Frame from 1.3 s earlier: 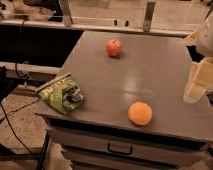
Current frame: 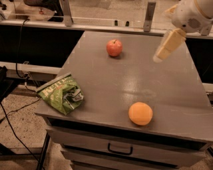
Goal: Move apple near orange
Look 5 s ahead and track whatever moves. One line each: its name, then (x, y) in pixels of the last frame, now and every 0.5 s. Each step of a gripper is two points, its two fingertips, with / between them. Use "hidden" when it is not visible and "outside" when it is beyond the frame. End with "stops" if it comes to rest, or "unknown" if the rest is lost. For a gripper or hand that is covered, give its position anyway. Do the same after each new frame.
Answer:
red apple: (114, 48) (114, 48) (114, 48) (114, 48) (114, 48) (114, 47) (120, 44) (129, 40) (141, 38) (152, 54) (161, 68)
robot gripper: (156, 60)/(164, 14) (139, 48)/(153, 14) (125, 44)/(142, 19) (114, 45)/(130, 28) (109, 49)/(122, 35) (109, 50)/(119, 38) (115, 49)/(123, 36) (124, 47)/(132, 32) (137, 45)/(144, 27) (148, 61)/(153, 43) (157, 76)/(160, 57)

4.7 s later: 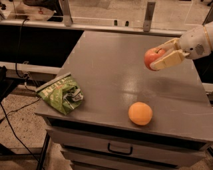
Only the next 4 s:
red apple: (155, 59) (164, 72) (173, 85) (178, 96) (176, 104) (174, 107) (171, 109) (170, 111) (170, 112)
robot gripper: (152, 67)/(155, 49) (160, 81)/(163, 60) (169, 96)/(170, 72) (174, 108)/(174, 82) (173, 117)/(172, 91) (170, 120)/(170, 93) (167, 122)/(167, 95) (166, 124)/(166, 97) (173, 134)/(170, 90)

